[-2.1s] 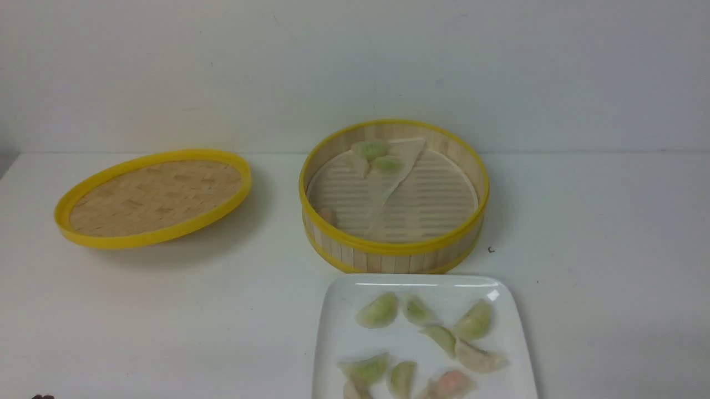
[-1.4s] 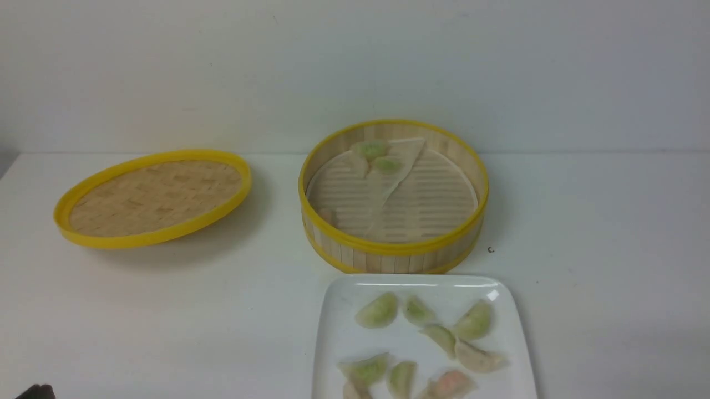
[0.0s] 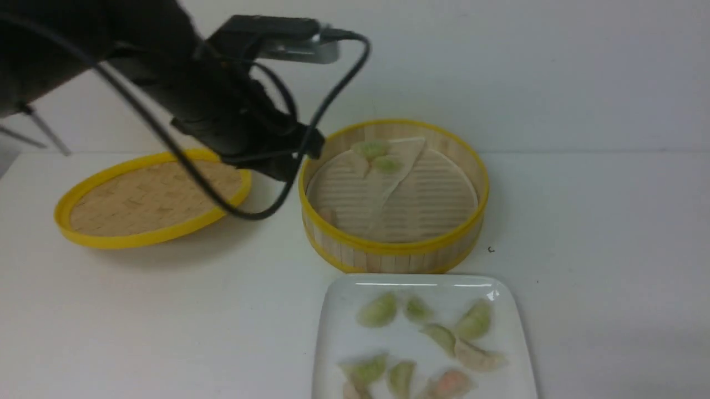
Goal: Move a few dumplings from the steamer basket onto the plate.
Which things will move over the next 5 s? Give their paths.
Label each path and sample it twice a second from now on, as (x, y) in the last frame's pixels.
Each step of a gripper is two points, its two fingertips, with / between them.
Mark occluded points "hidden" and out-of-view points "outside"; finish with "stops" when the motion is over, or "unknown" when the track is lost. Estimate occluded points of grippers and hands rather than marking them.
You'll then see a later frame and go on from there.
pink dumpling: (358, 163) hidden hidden hidden hidden (369, 167) (412, 293) (432, 351) stops
robot's left gripper: (291, 171)/(291, 172) (363, 155)/(363, 155) (344, 153)/(371, 168) (352, 158)/(371, 169) (345, 122)/(366, 132) (364, 193)/(387, 206) (389, 322)/(410, 341) (365, 137)/(398, 148) (373, 149)/(396, 161) (383, 157)/(398, 179) (378, 148)/(390, 171)

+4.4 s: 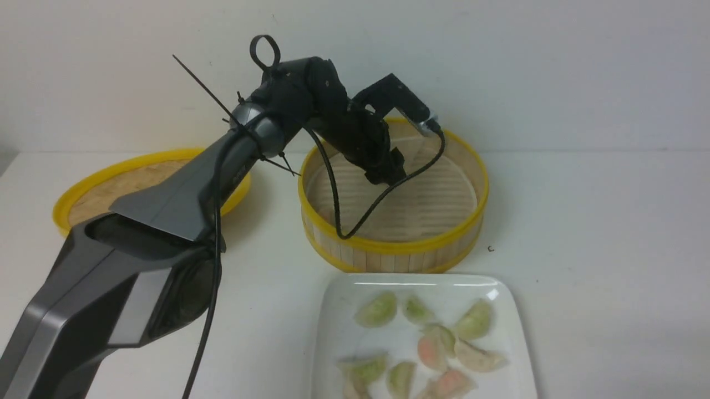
robot's left gripper: (383, 157)/(400, 176) (377, 148)/(389, 171) (382, 156)/(389, 167) (376, 118)/(376, 118) (375, 124)/(378, 128) (374, 148)/(391, 168) (385, 151)/(386, 152) (390, 118)/(391, 119) (345, 160)/(353, 164) (328, 163)/(349, 172) (327, 197)/(355, 208)

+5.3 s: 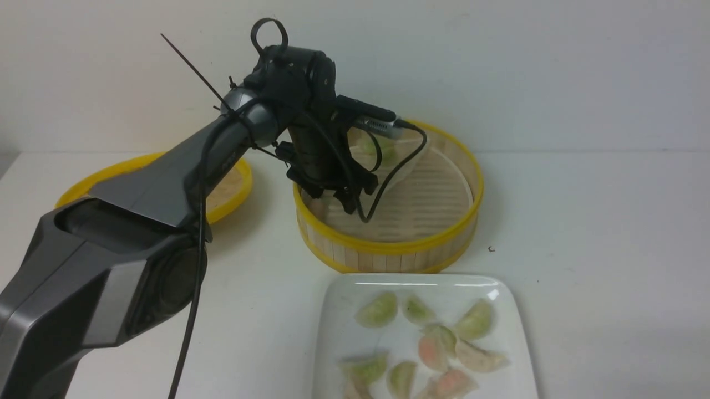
pale pink dumpling: (319, 207) (319, 207) (321, 208) (327, 210) (334, 213) (337, 174) (369, 326) (396, 354) stops
robot's left gripper: (322, 193)/(350, 205) (320, 181)/(345, 191) (316, 198)/(338, 207) (345, 193)/(352, 196) (337, 193)/(366, 205) (339, 169)/(350, 174) (371, 308)/(382, 316) (390, 312)/(420, 338) (381, 204)/(381, 204) (285, 252)/(286, 253) (149, 248)/(149, 248)

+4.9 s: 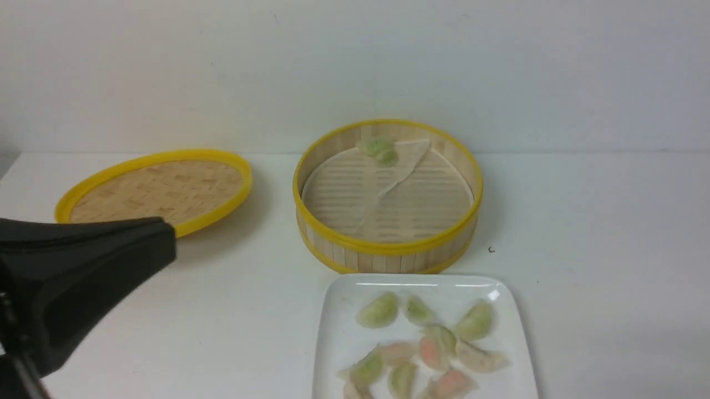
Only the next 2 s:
robot's left gripper: (180, 243)/(180, 244) (64, 373)/(64, 373) outside stops

